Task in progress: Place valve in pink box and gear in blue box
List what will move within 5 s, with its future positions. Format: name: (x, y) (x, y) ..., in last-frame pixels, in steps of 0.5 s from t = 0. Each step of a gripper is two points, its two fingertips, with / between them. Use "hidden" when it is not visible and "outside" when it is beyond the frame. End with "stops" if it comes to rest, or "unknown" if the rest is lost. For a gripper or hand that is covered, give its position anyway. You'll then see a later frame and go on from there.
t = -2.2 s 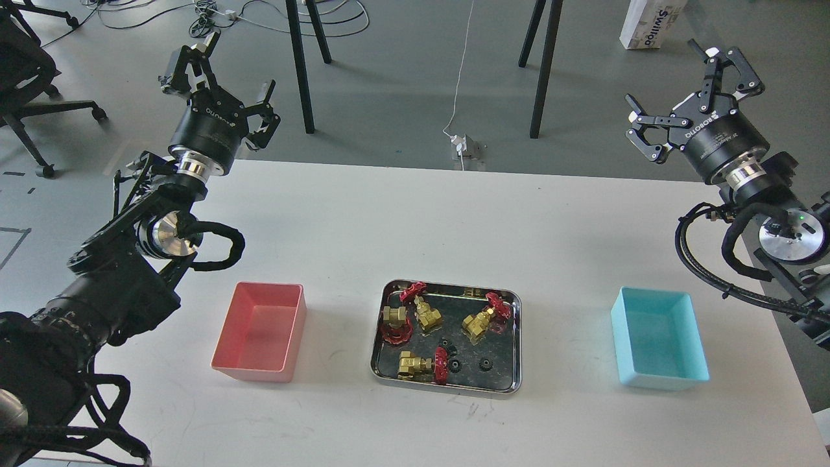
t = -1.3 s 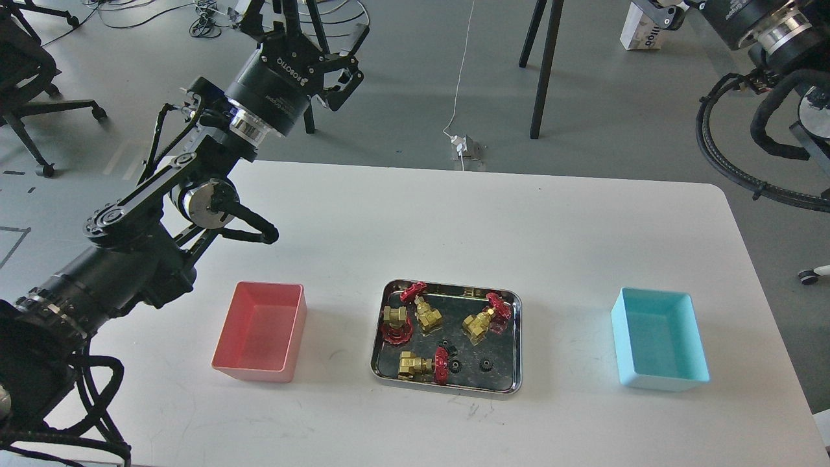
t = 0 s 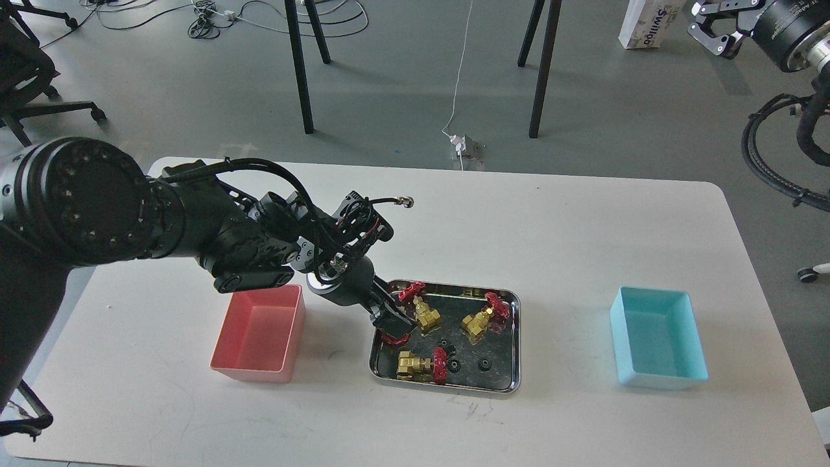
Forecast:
brass valve with red handwheel: (396, 326) (396, 326) (396, 326) (396, 326) (399, 327) (398, 323) (377, 296) (319, 280) (263, 301) (260, 319) (269, 331)
robot's left gripper: (404, 324)/(377, 290) (397, 327)/(375, 300) (397, 323)/(382, 302) (399, 320)/(386, 302) (399, 319)/(391, 308) (404, 320)/(397, 310) (383, 276)/(375, 267) (319, 272)/(312, 261) (263, 303)/(254, 293) (253, 310)/(244, 300) (258, 318)/(247, 306)
robot's right gripper: outside outside/(684, 8) outside/(683, 13) outside/(683, 17) outside/(684, 22) outside/(684, 27) outside/(683, 27) outside outside outside/(649, 15) outside/(654, 25)

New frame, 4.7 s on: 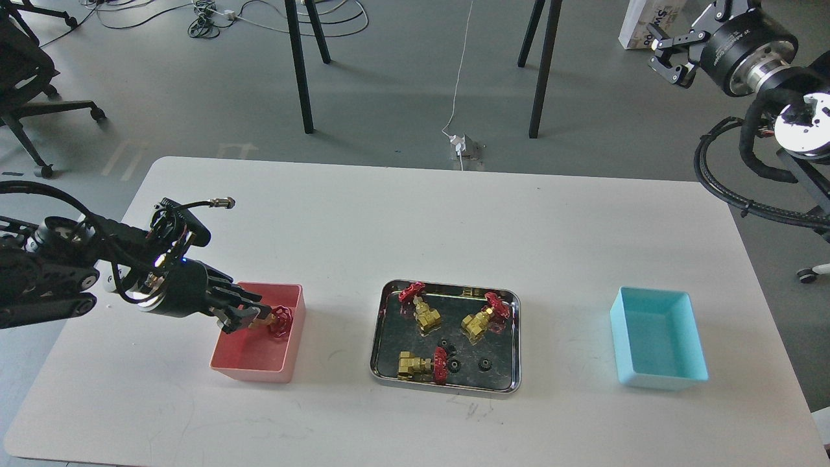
brass valve with red handwheel: (271, 320) (267, 341) stops
robot's left gripper: (260, 314)/(250, 303) (268, 313)/(250, 295) (333, 100)/(322, 128) outside/(358, 26) (323, 18)/(364, 73) (336, 26)/(376, 82) (332, 35)/(373, 90) (332, 41)/(372, 96) (330, 43)/(370, 98) stops
robot's right gripper: outside/(650, 22) outside/(654, 28) outside/(609, 45) (470, 247)/(512, 235) (519, 359)/(531, 331) (491, 368)/(503, 341) (482, 376)/(494, 350) (481, 379)/(493, 354) (477, 374)/(484, 358) (479, 372)/(485, 359) (480, 367)/(484, 357)

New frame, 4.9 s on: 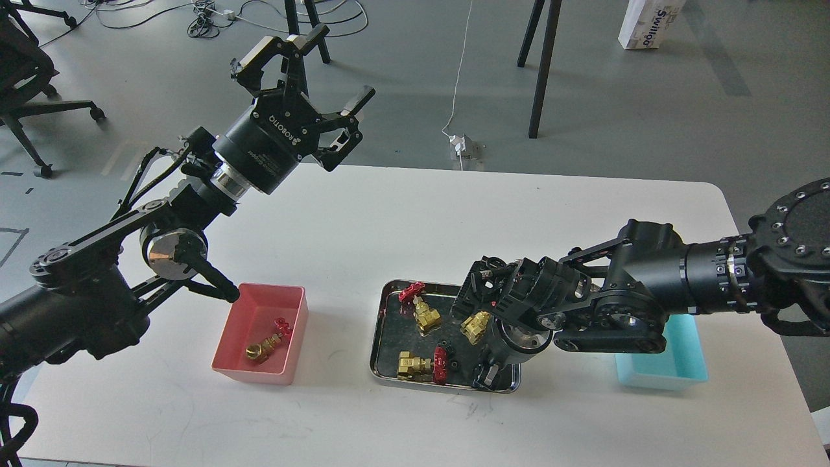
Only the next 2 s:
robot's left gripper: (330, 49)/(370, 103) (330, 50)/(370, 104) (342, 52)/(383, 106) (348, 54)/(388, 108) (317, 20)/(356, 74)
robot's right gripper: (480, 369)/(485, 359) (486, 308)/(492, 299) (643, 251)/(653, 246) (655, 318)/(703, 299) (596, 138)/(634, 161)

